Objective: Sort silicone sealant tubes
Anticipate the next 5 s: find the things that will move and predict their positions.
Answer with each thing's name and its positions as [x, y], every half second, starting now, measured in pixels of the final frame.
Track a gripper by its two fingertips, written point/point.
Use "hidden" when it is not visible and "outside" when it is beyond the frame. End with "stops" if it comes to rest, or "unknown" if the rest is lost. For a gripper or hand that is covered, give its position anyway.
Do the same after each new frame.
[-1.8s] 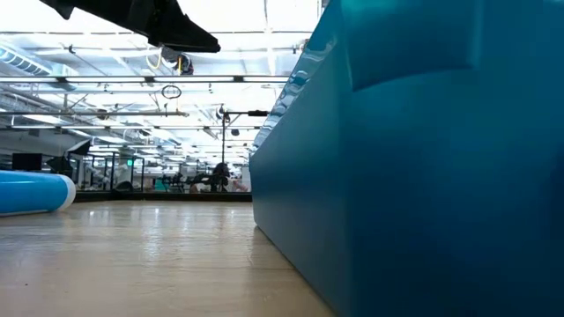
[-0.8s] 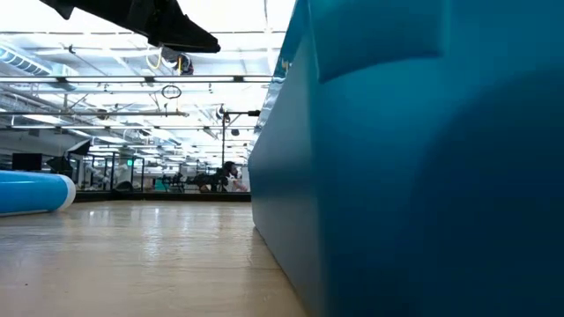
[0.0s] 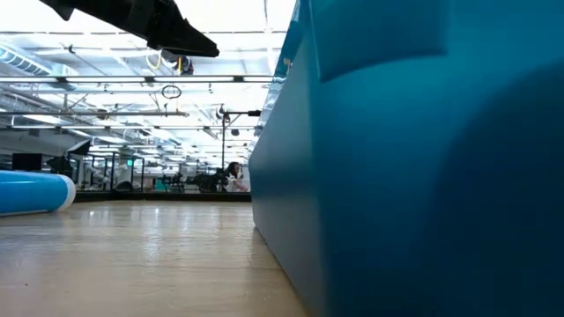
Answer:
blue and white sealant tube: [19, 192] [19, 192] [19, 192] [19, 192] [19, 192] [19, 192] [19, 192] [20, 192] [21, 193] [29, 194] [71, 180]
robot's left gripper: [222, 53]/[219, 49] [220, 56]/[218, 53] [220, 58]/[217, 54] [219, 60]/[216, 57] [219, 60]/[216, 57] [215, 69]/[213, 62] [104, 128]/[111, 116] [18, 152]/[43, 155] outside/[4, 184] outside/[15, 227] [58, 201]/[76, 213]
robot's right gripper: [314, 47]/[333, 84] [328, 139]/[350, 152] [314, 188]/[337, 196] [304, 183]/[327, 190] [295, 159]/[316, 170] outside/[276, 27] outside/[317, 4] outside/[358, 18] [391, 15]/[369, 33] [400, 5]/[373, 26] [400, 5]/[373, 26]

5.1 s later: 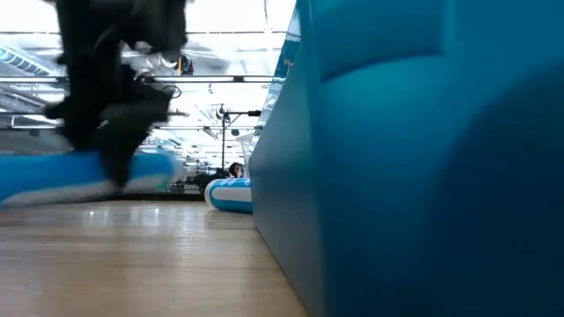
blue and white sealant tube: [81, 176] [206, 73] [256, 47] [275, 46] hidden hidden hidden hidden hidden hidden hidden
clear plastic container: [273, 166] [273, 166] [273, 166] [273, 166] [273, 166] [273, 166] [275, 165] [274, 159] [273, 152] stops
robot's left gripper: [94, 183]/[112, 191] [236, 43]/[246, 46] [267, 55]/[275, 56] [300, 61]/[304, 54] [308, 98]/[310, 89] [325, 101]/[325, 91] [326, 98]/[319, 86] [318, 77]/[301, 61] [321, 108]/[312, 92] [316, 137]/[312, 125] [314, 150]/[314, 139]
robot's right gripper: [400, 5]/[373, 27] [384, 18]/[366, 39] [384, 21]/[366, 42] [371, 56]/[361, 72] [369, 60]/[361, 76] [363, 68]/[358, 83] [360, 51]/[356, 69] [356, 63]/[356, 78] [356, 68]/[356, 81] stops

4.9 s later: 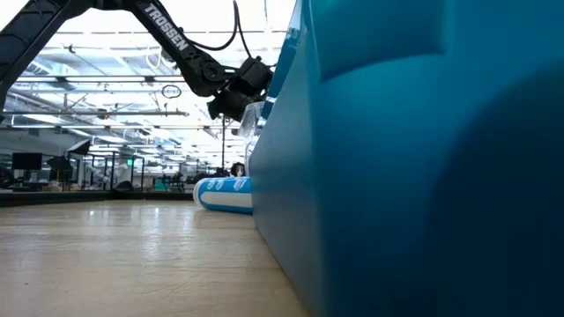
blue and white sealant tube: [247, 195] [247, 195] [247, 195] [247, 195] [247, 195] [247, 195] [247, 195] [247, 195] [256, 195] [262, 195] [262, 195]
robot's left gripper: [314, 150]/[314, 139] [315, 148]/[317, 138] [312, 116]/[315, 107] [271, 104]/[274, 96] [224, 140]/[212, 137] [246, 160]/[235, 165] [241, 162]/[233, 167] [232, 175]/[221, 178] [258, 166]/[253, 171] [245, 165]/[242, 172] [250, 170]/[250, 174]
robot's right gripper: [355, 71]/[356, 83] [354, 72]/[356, 84] [354, 75]/[356, 86] [355, 78]/[356, 89] [355, 81]/[356, 90] stops

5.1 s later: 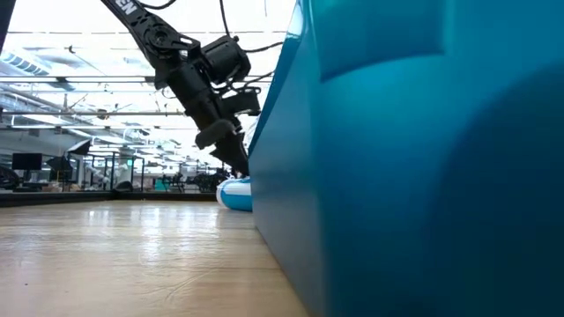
blue plastic bin: [409, 158] [409, 158] [409, 158] [409, 158] [409, 158] [409, 158] [417, 159] [422, 159] stops
blue and white sealant tube: [262, 195] [260, 195] [276, 196] [284, 196] [285, 196] [285, 196] [293, 196] [273, 196] [173, 196] [167, 176] [183, 156]
robot's left gripper: [253, 172]/[252, 175] [245, 193]/[243, 196] [197, 206]/[194, 206] [269, 58]/[256, 31] [259, 61]/[253, 27] [218, 154]/[217, 153] [230, 210]/[232, 216] [196, 232]/[191, 244] [64, 224]/[43, 235] [108, 154]/[103, 148] [109, 149]/[104, 143]
robot's right gripper: [355, 84]/[356, 91] [355, 83]/[356, 91] [355, 84]/[356, 91] [355, 84]/[356, 91] [358, 99]/[359, 106] stops

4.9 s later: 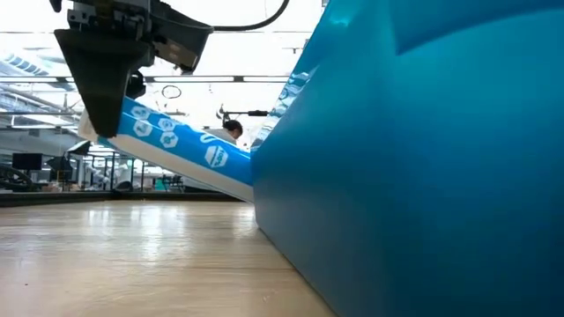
blue and white sealant tube: [183, 155] [183, 160] [175, 195] [175, 195] [180, 169] [195, 103] [231, 44] [275, 37] [270, 43] [267, 47] [279, 55]
robot's left gripper: [109, 150]/[103, 143] [104, 157]/[101, 152] [113, 161]/[115, 152] [189, 178]/[194, 177] [181, 239]/[177, 249] [164, 147]/[160, 149] [239, 61]/[243, 57] [297, 38]/[299, 28] [294, 48]/[296, 39] [291, 51]/[293, 42] [260, 40]/[252, 12]
robot's right gripper: [357, 96]/[359, 105] [357, 96]/[359, 105] [357, 96]/[359, 105] [357, 96]/[359, 105] [358, 98]/[359, 106] [358, 98]/[359, 107] [358, 97]/[359, 107] [348, 32]/[342, 53] outside/[284, 23] outside/[267, 14] [272, 17]/[274, 31]

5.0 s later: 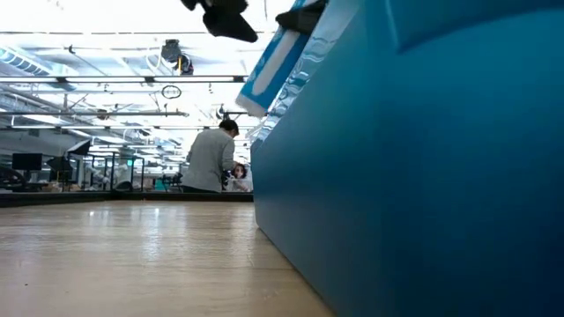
blue and white sealant tube: [279, 55] [294, 53] [285, 94] [285, 117] [287, 141] hidden hidden hidden hidden hidden hidden
robot's left gripper: [260, 40]/[252, 12] [235, 90]/[221, 69] [227, 105]/[211, 85] [216, 120]/[196, 102] [216, 120]/[196, 101] [215, 121]/[195, 103] [213, 124]/[193, 106] [210, 123]/[187, 105] [167, 85]/[128, 60] [141, 78]/[101, 51] [139, 98]/[111, 79]
robot's right gripper: [272, 17]/[274, 31] [278, 15]/[285, 22] [266, 77]/[272, 88] [266, 105]/[272, 118] [272, 137]/[279, 149] [265, 138]/[275, 152] [259, 125]/[271, 139] [275, 82]/[288, 93] [343, 25]/[348, 40] [432, 35]/[432, 51] [438, 67]/[438, 81]

